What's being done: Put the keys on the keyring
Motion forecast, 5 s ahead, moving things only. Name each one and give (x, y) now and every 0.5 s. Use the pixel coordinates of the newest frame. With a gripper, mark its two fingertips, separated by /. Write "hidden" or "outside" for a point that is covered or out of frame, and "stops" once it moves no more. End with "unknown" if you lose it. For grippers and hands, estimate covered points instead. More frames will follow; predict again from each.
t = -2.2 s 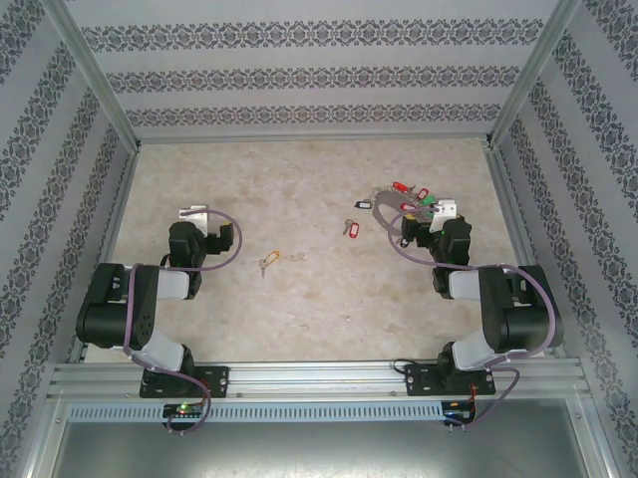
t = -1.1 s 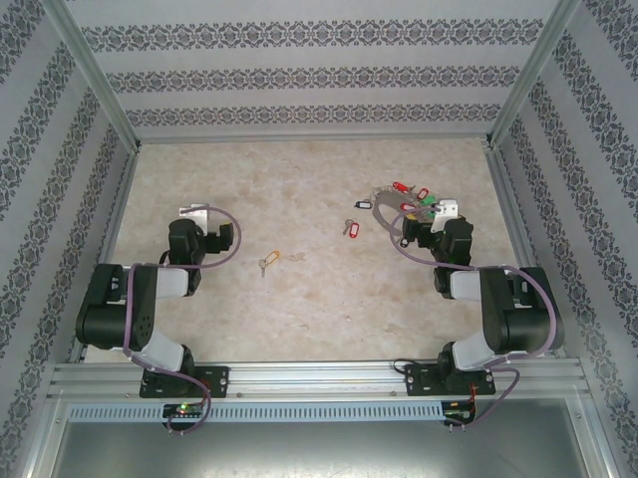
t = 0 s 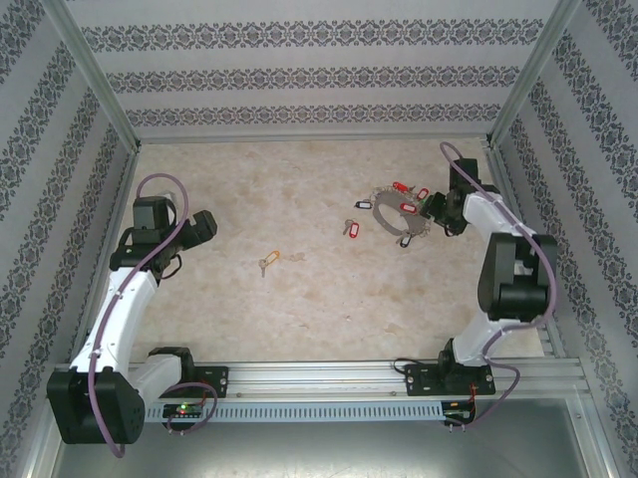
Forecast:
large metal keyring plate with tagged keys: (400, 212) (400, 213) (400, 214) (398, 215) (392, 223) (367, 258) stops
robot's left gripper: (175, 235)/(208, 222) (187, 237)/(219, 225) (196, 239)/(226, 228) (198, 243)/(229, 232) (203, 244)/(234, 233) (217, 248)/(246, 237) (277, 255)/(305, 252) (312, 243)/(333, 241) (269, 249)/(290, 241) (267, 254)/(288, 246) (268, 257)/(289, 248)
robot's right gripper: (428, 214)/(446, 225) (420, 229)/(431, 234) (420, 237)/(425, 239) (419, 238)/(420, 239) (405, 246)/(405, 246) (365, 281)/(375, 283) (385, 244)/(395, 248) (347, 252)/(356, 254) (333, 251)/(352, 253) (341, 246)/(358, 249) (343, 243)/(355, 247)

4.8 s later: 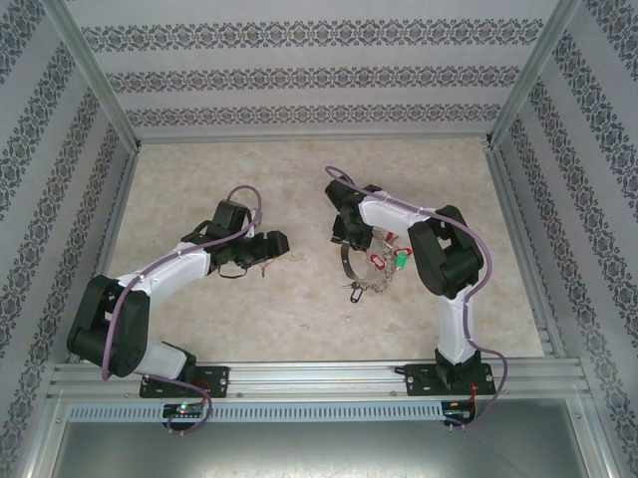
large metal keyring plate with tagged keys: (369, 260) (371, 260) (368, 261) (367, 258) (365, 256) (360, 243) (337, 203) (314, 197) (315, 208) (315, 216) (315, 217)
robot's left gripper: (266, 256)/(287, 248) (270, 258)/(291, 248) (292, 254)/(311, 249) (334, 245)/(348, 245) (344, 249)/(352, 249) (350, 241)/(351, 241) (323, 191)/(323, 191) (294, 196)/(295, 196) (293, 208)/(293, 209) stops
robot's right gripper: (342, 243)/(356, 247) (348, 244)/(354, 247) (344, 242)/(348, 244) (347, 232)/(349, 235) (350, 223)/(352, 225) (352, 213)/(359, 225) (373, 192)/(384, 197) (355, 232)/(368, 214) (343, 240)/(351, 223) (346, 223)/(350, 215) (345, 225)/(350, 216)

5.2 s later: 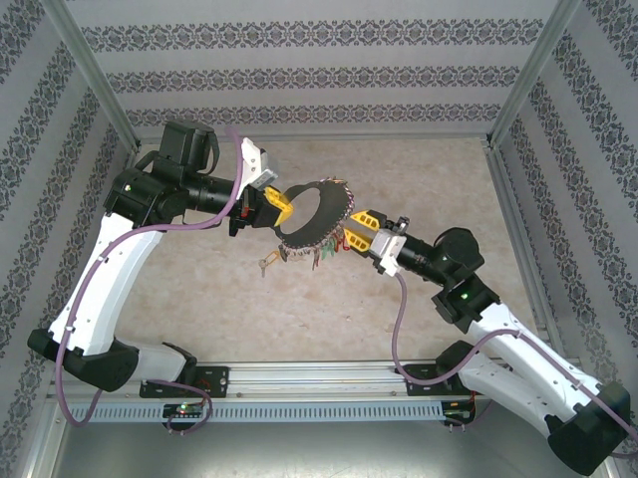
large metal keyring plate with tagged keys: (315, 217) (315, 217) (312, 218) (311, 218) (310, 219) (306, 223) (303, 228) stops
robot's left gripper: (292, 211)/(292, 212) (291, 211)/(291, 212) (289, 210)/(289, 211) (288, 211)/(288, 212) (286, 214)/(286, 215) (282, 219)/(282, 220) (279, 227)/(279, 228) (275, 225)/(276, 226) stops
robot's right gripper: (344, 229)/(350, 217) (341, 239)/(347, 226) (344, 234)/(346, 230) (337, 232)/(345, 219) (337, 231)/(342, 222) (333, 235)/(335, 226) (341, 229)/(341, 229) (346, 228)/(346, 227) (344, 238)/(346, 229) (335, 260)/(336, 251) (326, 258)/(328, 250)

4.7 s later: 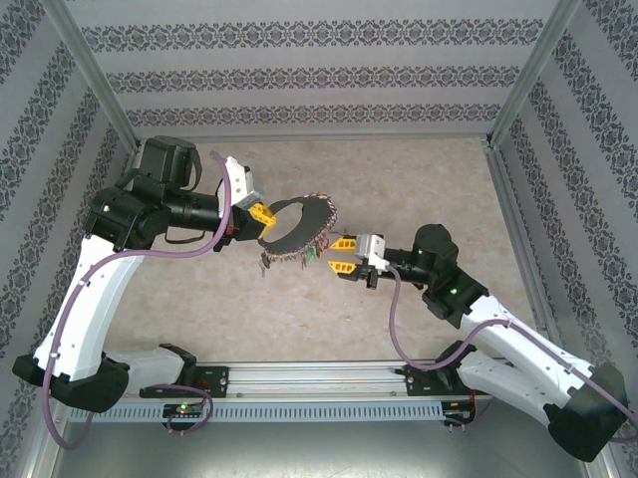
large metal keyring plate with tagged keys: (298, 227) (298, 227) (298, 227) (297, 224) (295, 228) (291, 244) (294, 255) (302, 258) (305, 261) stops
robot's left gripper: (275, 223)/(275, 224) (275, 223)/(275, 224) (275, 223)/(275, 224) (275, 222)/(275, 223) (274, 216)/(275, 217) (272, 224)/(272, 224) (282, 243)/(283, 243) (288, 249)/(289, 249) stops
robot's right gripper: (328, 262)/(330, 249) (334, 252)/(336, 243) (334, 231)/(337, 225) (336, 245)/(343, 230) (329, 257)/(338, 234) (325, 265)/(331, 245) (319, 275)/(324, 256) (327, 273)/(334, 253) (331, 276)/(339, 256) (330, 277)/(338, 254) (336, 290)/(344, 265)

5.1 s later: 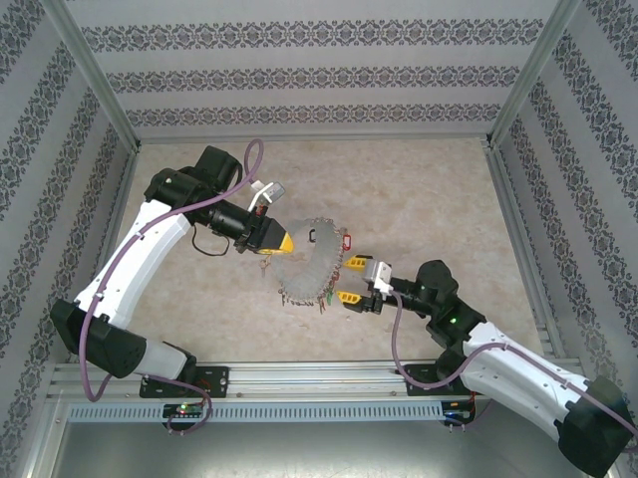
robot's right gripper: (335, 291)/(342, 267) (330, 285)/(338, 262) (326, 276)/(333, 256) (332, 260)/(334, 255) (331, 256)/(334, 249) (332, 258)/(337, 250) (348, 273)/(356, 258) (346, 280)/(349, 270) (337, 283)/(340, 273) (335, 278)/(337, 271) (337, 273)/(338, 270)

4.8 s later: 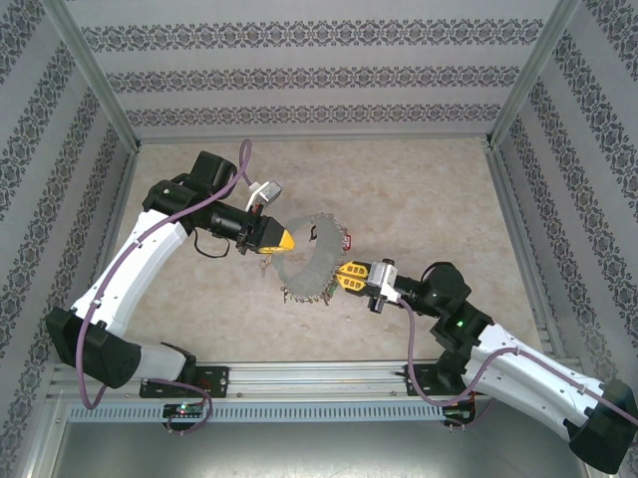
large metal keyring plate with tagged keys: (308, 257) (306, 253) (303, 254) (301, 255) (299, 253) (298, 253) (297, 253) (297, 249) stops
robot's left gripper: (293, 247)/(293, 247) (291, 243)/(291, 243) (291, 247)/(291, 246) (287, 249)/(287, 249) (287, 248)/(287, 248) (286, 248)/(286, 248) (285, 248)/(286, 248) (283, 246)/(283, 245) (281, 238)/(282, 238) stops
robot's right gripper: (336, 275)/(337, 271) (338, 268)/(338, 268) (337, 267)/(337, 267) (331, 264)/(331, 264) (324, 266)/(324, 264) (326, 263)/(328, 258) (326, 262)/(328, 257) (330, 264)/(333, 256) (331, 267)/(335, 259) (329, 262)/(331, 258) (325, 261)/(327, 255)

